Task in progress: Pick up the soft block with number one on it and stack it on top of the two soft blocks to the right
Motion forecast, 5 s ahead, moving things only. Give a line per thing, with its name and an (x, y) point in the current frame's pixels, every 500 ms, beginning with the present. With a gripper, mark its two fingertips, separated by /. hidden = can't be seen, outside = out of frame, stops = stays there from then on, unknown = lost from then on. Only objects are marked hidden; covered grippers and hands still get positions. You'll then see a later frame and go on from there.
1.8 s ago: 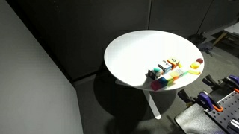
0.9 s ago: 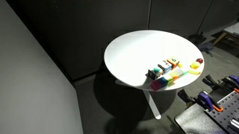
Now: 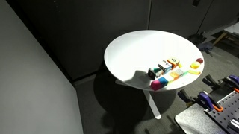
gripper: outside/(197, 5) (204, 7)/(189, 12) (203, 8)/(188, 13) (203, 10)/(188, 15) (198, 22)/(185, 27) (193, 33)/(181, 37) (190, 41)/(179, 45) (186, 47)/(176, 52) (184, 50)/(174, 54) (184, 50)/(174, 54) (183, 52)/(172, 56)

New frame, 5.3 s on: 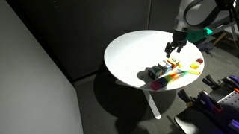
black and white soft block with teal triangle: (155, 73) (155, 73) (155, 73) (155, 73) (155, 73) (155, 73) (155, 73) (155, 72) (155, 71) (156, 67) (158, 61)
gripper: (178, 53)/(168, 57) (172, 57)/(162, 62) (166, 61)/(158, 66) (162, 64)/(154, 68) (161, 65)/(153, 70) (161, 67)/(153, 71) (161, 68)/(154, 73) (160, 69)/(155, 72) (158, 70)/(157, 71) (156, 65)/(155, 66) (158, 58)/(157, 59)

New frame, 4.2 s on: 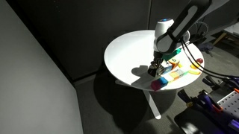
black and white soft block with teal triangle: (155, 70) (157, 64) (159, 58) (162, 53) (167, 54) (170, 56) (171, 58) (172, 58) (172, 59) stops
gripper: (157, 69)/(156, 69) (156, 63)/(155, 63) (160, 55)/(159, 56) (165, 51)/(164, 51) (172, 51)/(171, 52) (173, 54)/(172, 54) (175, 55)/(173, 56) (175, 55)/(174, 55) (176, 56)/(175, 56) (180, 55)/(173, 57) (180, 53)/(171, 56)

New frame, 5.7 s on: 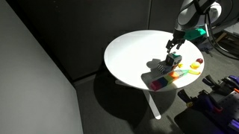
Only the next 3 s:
gripper: (177, 49)/(169, 53) (175, 43)/(165, 47) (178, 40)/(167, 44) (183, 40)/(172, 45) (185, 39)/(174, 44) (186, 39)/(175, 44) unknown

